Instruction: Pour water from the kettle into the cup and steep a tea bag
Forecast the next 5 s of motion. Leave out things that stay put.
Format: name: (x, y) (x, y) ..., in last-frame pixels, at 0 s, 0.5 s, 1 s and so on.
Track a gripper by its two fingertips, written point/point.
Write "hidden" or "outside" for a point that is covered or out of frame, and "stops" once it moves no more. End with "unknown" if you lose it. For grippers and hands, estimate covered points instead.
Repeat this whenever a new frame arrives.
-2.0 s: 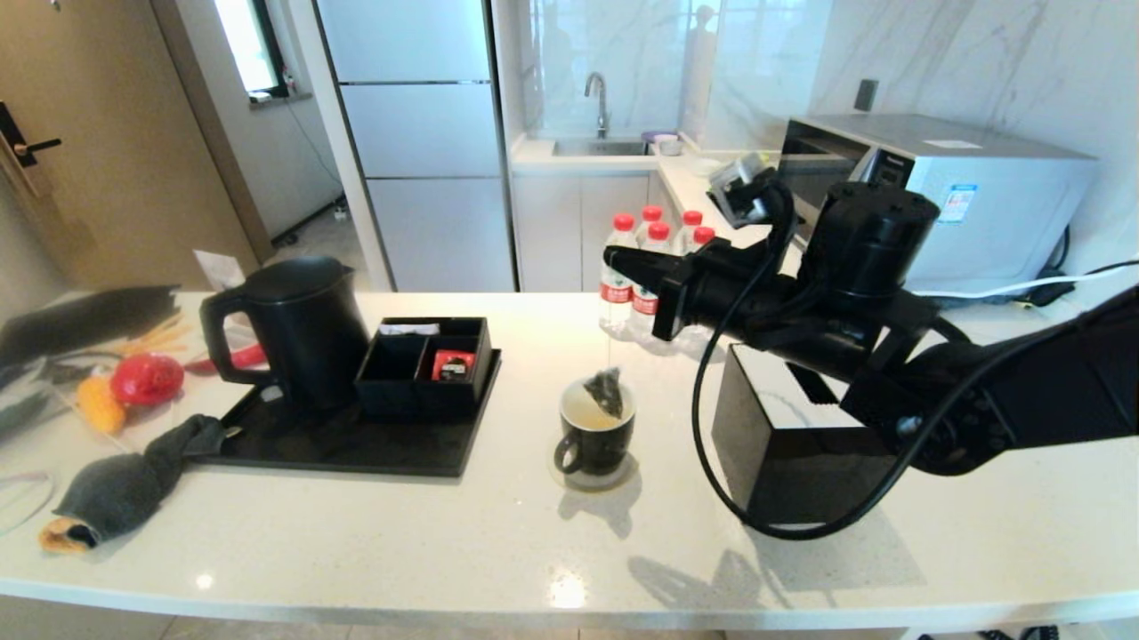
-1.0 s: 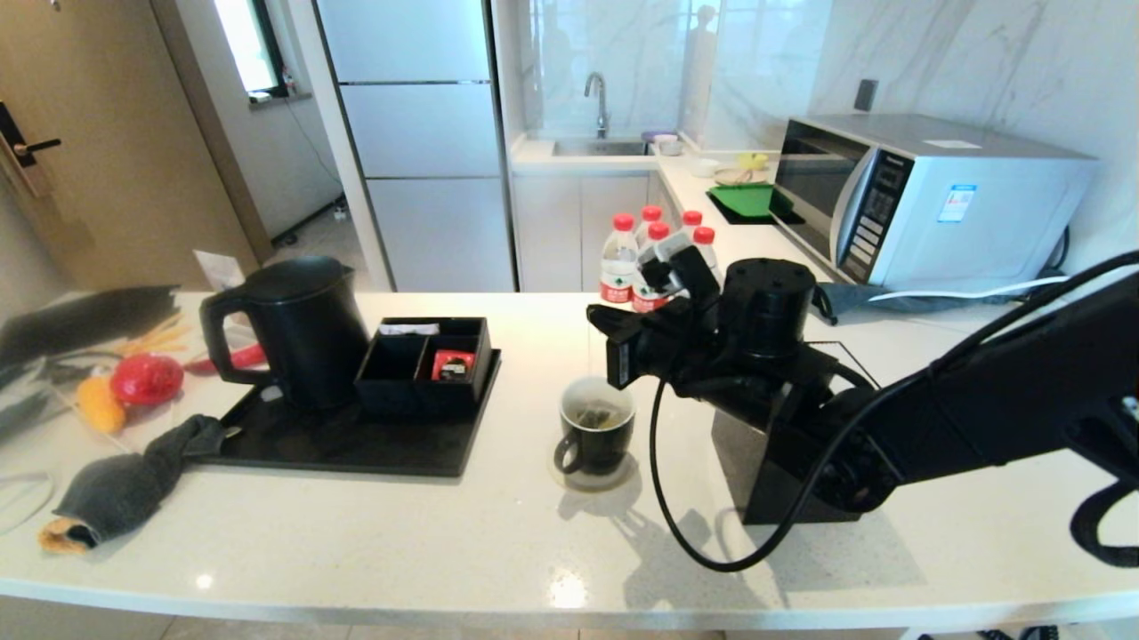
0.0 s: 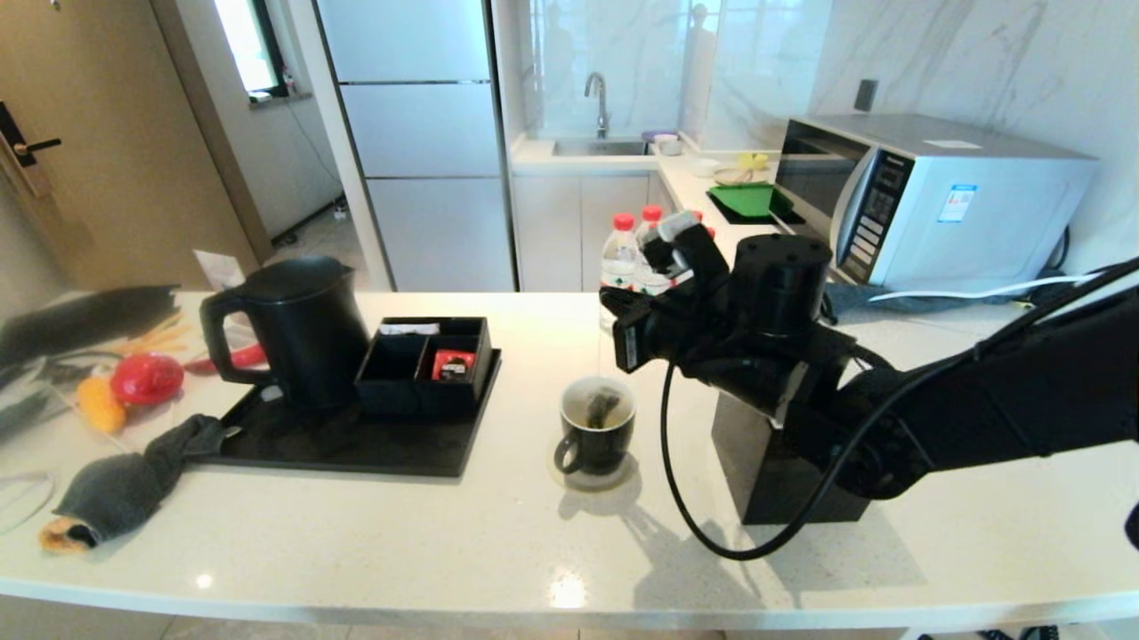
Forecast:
tea bag: (602, 409) (605, 396) (607, 395) (599, 405) (594, 421) (596, 425) (599, 420) (603, 410) (606, 400) (614, 398) (621, 397)
robot's right gripper: (604, 295)/(606, 294) (610, 264)/(612, 264) (618, 259)/(619, 259) (607, 276)/(608, 275) (599, 331)/(600, 330) (600, 353)/(602, 352) (596, 310)/(598, 309) (603, 290)/(605, 289) (618, 271)/(619, 270) (637, 269)/(639, 268) (660, 275)/(662, 275)

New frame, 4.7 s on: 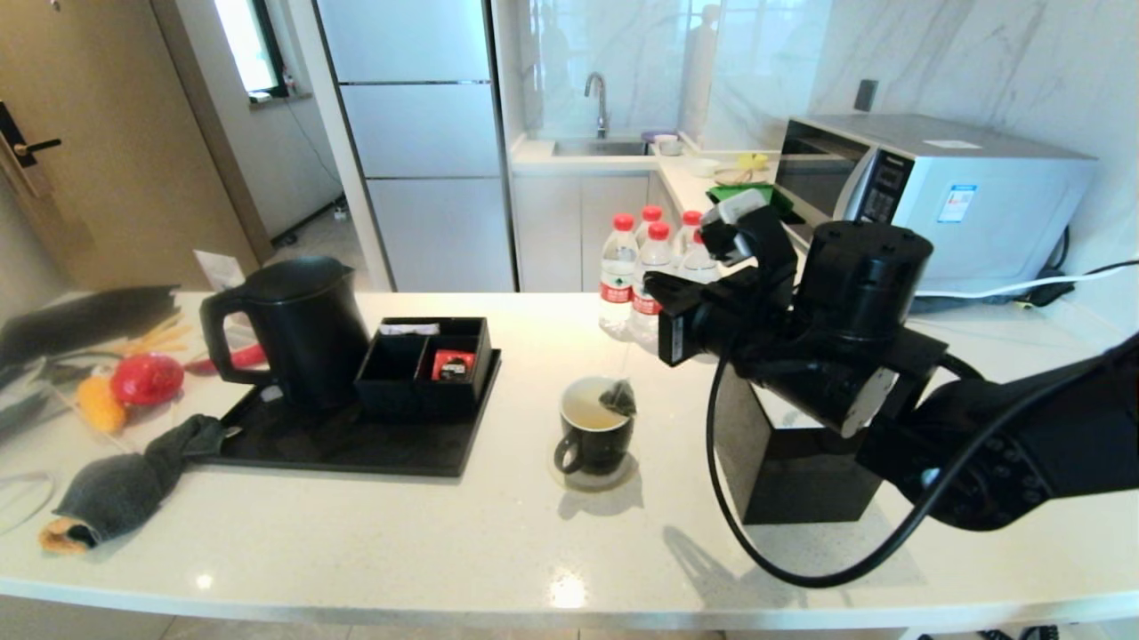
tea bag: (618, 398) (624, 396) (634, 390) (647, 384) (701, 368) (745, 354) (786, 340) (793, 341) (813, 349) (840, 358) (834, 360)
robot's right gripper: (650, 280)/(652, 279) (664, 272)/(666, 272) (678, 263)/(679, 262) (684, 257)/(686, 257) (717, 237)/(719, 236) (791, 197)/(793, 197) (852, 192)/(854, 192) (859, 217)/(861, 216) (874, 207)/(876, 207) (888, 209)/(890, 208) (882, 212)/(884, 211)

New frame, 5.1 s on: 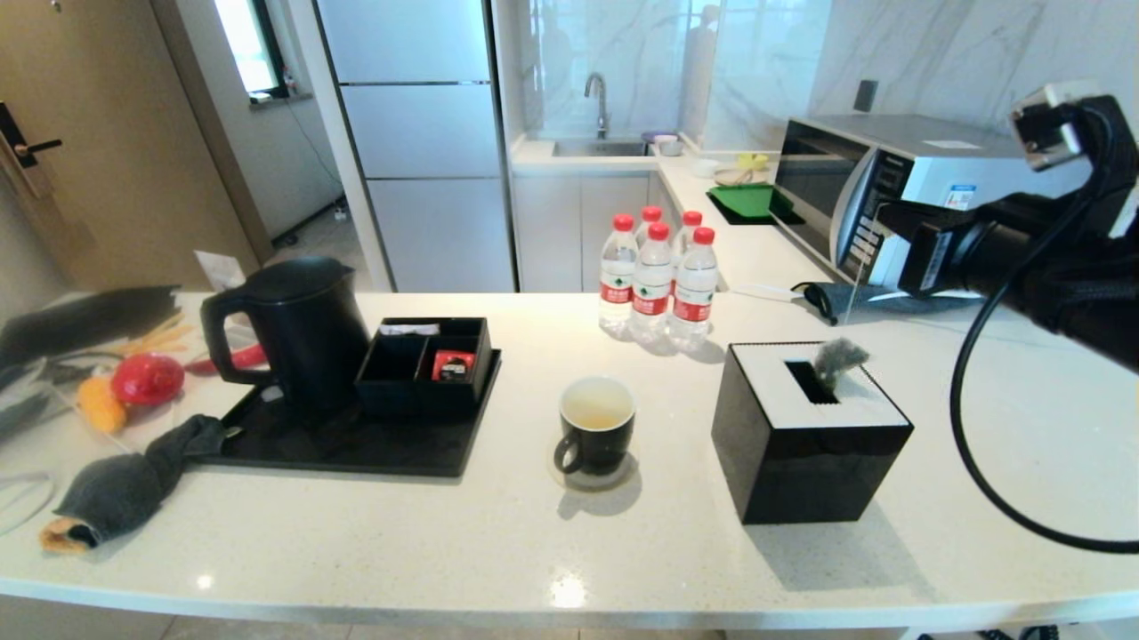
tea bag: (836, 361) (808, 370) hidden hidden hidden hidden hidden hidden hidden hidden hidden
robot's right gripper: (876, 214)/(878, 213) (840, 242)/(842, 242) (835, 294)/(837, 293) (831, 282)/(833, 281) (823, 295)/(824, 295) (803, 312)/(846, 299) (803, 305)/(874, 286) (832, 264)/(920, 245) (870, 247)/(970, 227) (914, 292)/(976, 282) (1016, 307)/(1018, 307)

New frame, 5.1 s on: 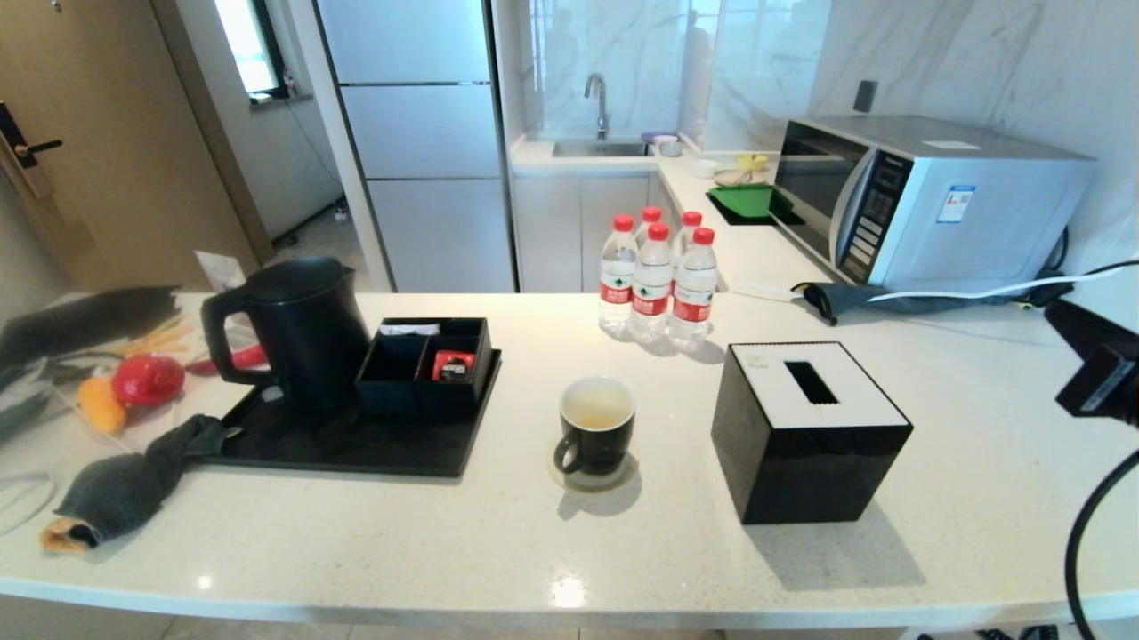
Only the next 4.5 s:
robot's right gripper: (1048, 314)/(1050, 314) outside outside outside outside outside outside stops

